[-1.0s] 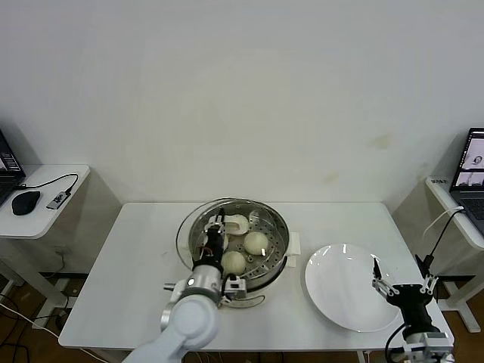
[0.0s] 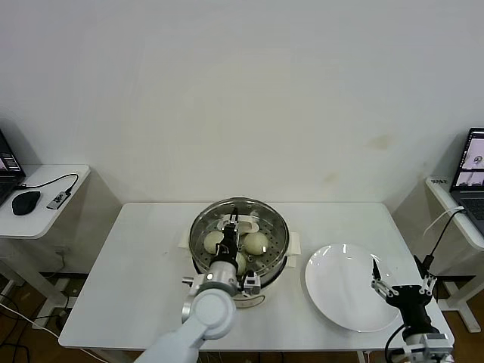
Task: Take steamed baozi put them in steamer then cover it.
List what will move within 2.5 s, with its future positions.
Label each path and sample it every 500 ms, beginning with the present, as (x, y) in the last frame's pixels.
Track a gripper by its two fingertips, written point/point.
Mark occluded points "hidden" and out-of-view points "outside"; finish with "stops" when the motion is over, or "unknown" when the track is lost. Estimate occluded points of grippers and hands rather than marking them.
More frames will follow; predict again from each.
robot's left gripper: (240, 208)/(240, 210) (242, 212)/(242, 214) (241, 213)/(242, 218) (231, 212)/(237, 230) (188, 236)/(217, 254) (147, 277)/(183, 282)
robot's right gripper: (414, 259)/(376, 261) (414, 259)/(375, 261) (412, 258)/(374, 261) (412, 258)/(374, 261) (404, 260)/(368, 263) (387, 273)/(353, 277)

